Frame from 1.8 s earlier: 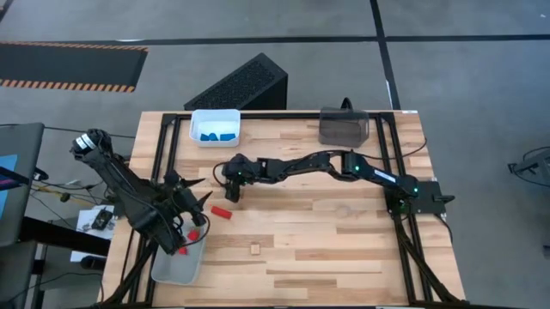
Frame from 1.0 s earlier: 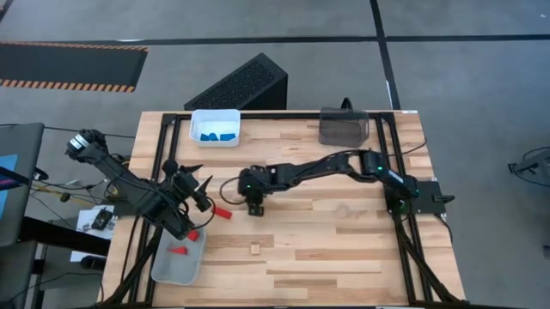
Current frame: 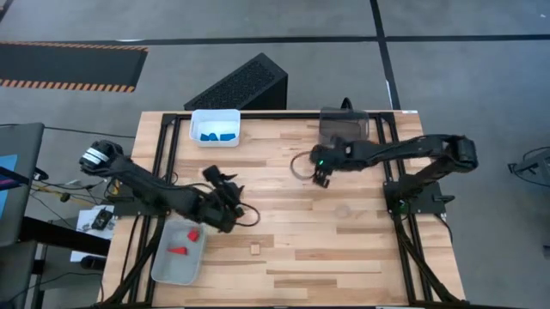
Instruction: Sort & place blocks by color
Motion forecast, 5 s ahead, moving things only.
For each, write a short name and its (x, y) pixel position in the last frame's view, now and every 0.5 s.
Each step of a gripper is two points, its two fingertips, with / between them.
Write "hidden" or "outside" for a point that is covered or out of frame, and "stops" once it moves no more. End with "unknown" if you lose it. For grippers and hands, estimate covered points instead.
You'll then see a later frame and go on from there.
red cylinder block: hidden (221, 212) (221, 212) (221, 212) (221, 212) (221, 212) (221, 212) (230, 209) (246, 198) (252, 200) (251, 206)
robot's left gripper: (236, 174)/(242, 184) (248, 172)/(252, 182) (248, 167)/(252, 177) (233, 160)/(238, 169) (221, 161)/(228, 171) (216, 161)/(224, 171) (213, 160)/(221, 170) (212, 163)/(219, 173) (216, 178)/(222, 188) (242, 194)/(244, 206) (244, 199)/(244, 213)
robot's right gripper: (317, 163)/(319, 158) (346, 131)/(351, 127) (342, 136)/(350, 130) (314, 139)/(323, 130) (258, 194)/(261, 181) (228, 218)/(231, 204) (226, 224)/(228, 211) (236, 215)/(236, 210) (255, 200)/(256, 195) (261, 203)/(262, 197) (259, 211)/(259, 205)

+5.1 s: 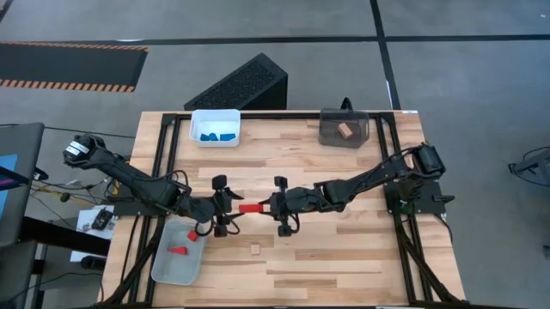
red cylinder block: (251, 208) (251, 206) (251, 206) (218, 219) (183, 251) (187, 242) (187, 265) stops
wooden cube: (255, 249) (255, 249) (255, 249) (255, 249) (255, 249) (255, 249) (255, 249) (255, 249) (255, 249) (237, 253) (237, 253)
robot's left gripper: (244, 199)/(245, 212) (246, 200)/(246, 212) (246, 204)/(246, 209) (215, 215)/(215, 220) (179, 246)/(179, 252) (181, 239)/(182, 245) (183, 229)/(184, 242) (236, 213)/(234, 225) (248, 203)/(247, 215) (247, 193)/(246, 205) (246, 190)/(245, 202)
robot's right gripper: (260, 212)/(260, 206) (260, 210)/(260, 204) (261, 210)/(261, 202) (264, 204)/(266, 191) (262, 199)/(264, 186) (263, 199)/(265, 187) (279, 210)/(282, 198) (266, 243)/(265, 230) (253, 256)/(252, 243) (248, 251)/(248, 241) (240, 254)/(235, 236)

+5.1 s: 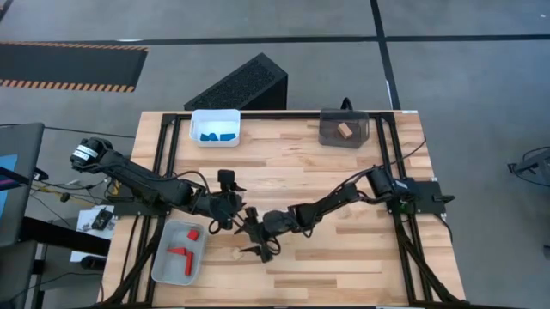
wooden cube: (237, 253) (237, 253) (237, 253) (238, 252) hidden hidden hidden hidden hidden hidden (349, 130)
robot's left gripper: (246, 190)/(246, 202) (241, 169)/(245, 180) (226, 160)/(233, 170) (222, 153)/(230, 162) (213, 137)/(223, 146) (238, 139)/(246, 148) (250, 141)/(256, 152) (247, 144)/(253, 154) (247, 143)/(253, 154) (247, 146)/(253, 157) (270, 160)/(273, 172)
robot's right gripper: (239, 254)/(234, 236) (233, 255)/(228, 238) (239, 263)/(234, 247) (243, 253)/(242, 247) (271, 230)/(270, 223) (307, 181)/(310, 174) (336, 132)/(342, 128) (344, 132)/(354, 128) (330, 151)/(341, 141) (341, 217)/(343, 202) (343, 221)/(344, 206)

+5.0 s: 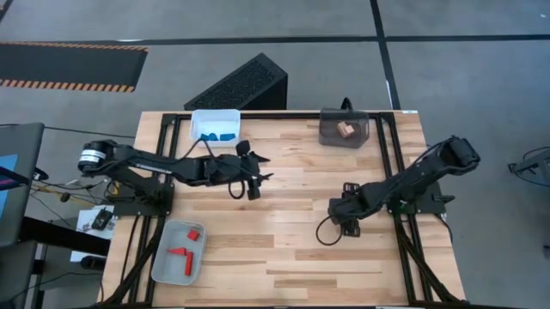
robot's left gripper: (270, 160)/(273, 172) (271, 160)/(274, 172) (268, 156)/(271, 168) (274, 164)/(276, 177) (272, 164)/(274, 177) (268, 161)/(271, 173) (261, 165)/(261, 172) (230, 163)/(230, 163) (225, 170)/(225, 170) (219, 171)/(219, 171) (214, 174)/(214, 174)
robot's right gripper: (343, 221)/(344, 206) (342, 219)/(341, 208) (325, 184)/(327, 178) (337, 132)/(342, 128) (335, 135)/(343, 130) (316, 142)/(323, 134) (298, 183)/(299, 173) (328, 179)/(328, 178) (337, 189)/(337, 188) (341, 190)/(341, 190) (344, 190)/(344, 190)

